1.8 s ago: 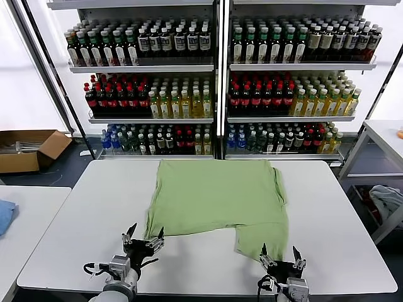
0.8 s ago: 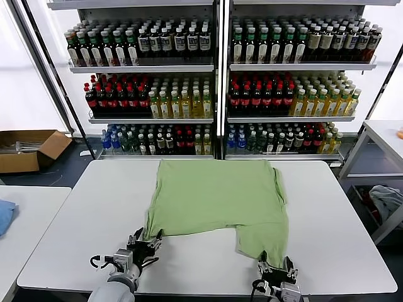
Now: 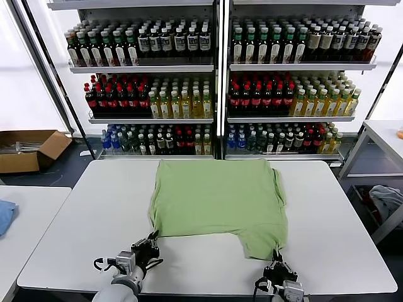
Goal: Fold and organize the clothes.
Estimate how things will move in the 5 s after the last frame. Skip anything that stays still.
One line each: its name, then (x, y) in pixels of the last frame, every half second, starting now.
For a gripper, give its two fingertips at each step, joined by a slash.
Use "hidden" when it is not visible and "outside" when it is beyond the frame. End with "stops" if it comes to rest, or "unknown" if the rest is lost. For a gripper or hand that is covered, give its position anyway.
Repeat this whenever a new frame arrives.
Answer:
green polo shirt: (220, 199) (219, 194) (218, 182) (217, 179) (217, 179) (217, 179) (217, 179) (217, 179) (218, 181) (219, 185) (220, 195)
robot's left gripper: (156, 231)/(157, 231) (155, 205)/(156, 205) (157, 182)/(158, 181) (158, 178)/(162, 177) (146, 183)/(162, 181) (141, 190)/(162, 188) (139, 191)/(161, 189) (139, 195)/(159, 193) (149, 199)/(156, 198) (160, 204)/(161, 204) (149, 215)/(150, 215)
robot's right gripper: (276, 240)/(274, 240) (277, 203)/(275, 203) (267, 174)/(265, 174) (260, 174)/(252, 174) (265, 174)/(245, 169) (282, 184)/(260, 178) (292, 196)/(269, 192) (287, 202)/(272, 199) (278, 209)/(276, 208) (279, 217)/(277, 216) (283, 233)/(281, 233)

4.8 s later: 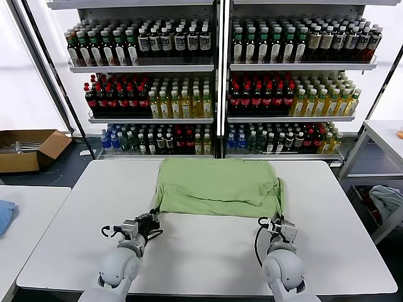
green polo shirt: (220, 188) (221, 206) (223, 224) (223, 228) stops
robot's left gripper: (155, 209)/(156, 209) (141, 231)/(142, 231) (142, 249)/(145, 249) (133, 231)/(153, 232) (127, 225)/(154, 226) (129, 213)/(154, 214) (135, 196)/(159, 197) (138, 189)/(160, 190) (146, 186)/(167, 188) (151, 189)/(170, 191) (161, 193)/(169, 194)
robot's right gripper: (279, 224)/(278, 223) (294, 251)/(292, 250) (304, 258)/(293, 256) (316, 248)/(287, 242) (312, 237)/(284, 233) (291, 211)/(266, 206) (279, 181)/(257, 176) (273, 170)/(253, 165) (270, 174)/(250, 171) (269, 178)/(249, 175) (265, 182)/(255, 181)

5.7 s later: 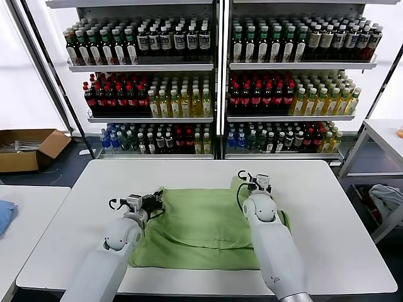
green polo shirt: (217, 227) (213, 226) (213, 233) (214, 241) (215, 243) (215, 244) (215, 244) (215, 244) (205, 243) (162, 237) (133, 233)
robot's left gripper: (161, 190)/(163, 190) (160, 182)/(161, 183) (154, 200)/(155, 200) (152, 222)/(153, 222) (152, 224)/(157, 225) (139, 216)/(159, 220) (128, 225)/(153, 226) (132, 233)/(152, 232) (142, 236)/(147, 236) (117, 227)/(119, 227) (33, 198)/(35, 198)
robot's right gripper: (260, 178)/(259, 178) (264, 171)/(263, 170) (272, 200)/(270, 200) (280, 226)/(278, 226) (281, 237)/(275, 236) (295, 229)/(273, 223) (297, 222)/(270, 215) (297, 220)/(269, 214) (300, 217)/(272, 210) (301, 214)/(273, 207) (300, 213)/(272, 206)

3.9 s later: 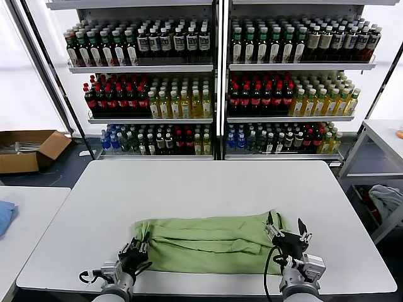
green polo shirt: (214, 244) (171, 239) (135, 234) (127, 232) (124, 232) (127, 234) (129, 235) stops
robot's left gripper: (140, 236)/(148, 235) (129, 231)/(131, 231) (41, 202)/(43, 202) (73, 203)/(75, 203) (129, 211)/(131, 211) (148, 214)/(151, 214) (152, 223)/(168, 226) (155, 206)/(179, 209) (117, 205)/(143, 206) (93, 218)/(119, 218) (92, 225)/(116, 223)
robot's right gripper: (299, 218)/(271, 211) (302, 214)/(274, 207) (300, 213)/(272, 206) (303, 216)/(274, 209) (304, 224)/(275, 216) (303, 228)/(275, 220) (302, 229)/(274, 221) (298, 229)/(270, 222) (292, 225)/(264, 218) stops

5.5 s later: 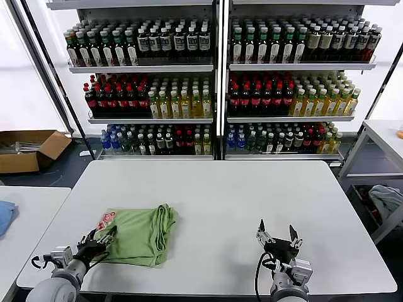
green polo shirt: (132, 236) (128, 234) (88, 225) (84, 219) (118, 220) (147, 218) (169, 220) (178, 223) (179, 222) (179, 222) (188, 221)
robot's left gripper: (100, 231)/(115, 230) (106, 230)/(108, 230) (63, 212)/(65, 212) (38, 189)/(41, 189) (142, 206)/(144, 206) (177, 207)/(178, 207) (189, 197)/(202, 199) (156, 193)/(181, 193) (129, 195)/(154, 194) (123, 197)/(148, 195) (121, 199)/(146, 196)
robot's right gripper: (289, 226)/(262, 220) (289, 224)/(262, 218) (290, 223)/(263, 217) (293, 226)/(266, 219) (298, 233)/(270, 225) (294, 236)/(266, 229) (282, 234)/(255, 227) (248, 223)/(225, 216) (224, 230)/(203, 224) (212, 231)/(200, 229) (219, 225)/(217, 225)

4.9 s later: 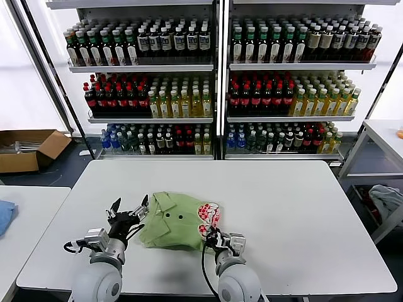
green polo shirt: (181, 221) (218, 218) (242, 215) (243, 215) (244, 215) stops
robot's left gripper: (122, 199)/(147, 196) (125, 200)/(151, 196) (133, 203)/(158, 200) (133, 206)/(158, 203) (135, 207)/(160, 204) (134, 209)/(159, 206) (131, 211)/(157, 208) (128, 213)/(153, 210) (129, 213)/(155, 210) (129, 215)/(155, 212) (133, 217)/(159, 215)
robot's right gripper: (215, 227)/(212, 227) (252, 216)/(250, 216) (283, 209)/(269, 210) (276, 223)/(250, 222) (280, 227)/(255, 225) (282, 232)/(257, 228) (273, 201)/(247, 197) (257, 191)/(235, 187) (254, 202)/(232, 200) (254, 201)/(231, 198) (266, 197)/(243, 193)

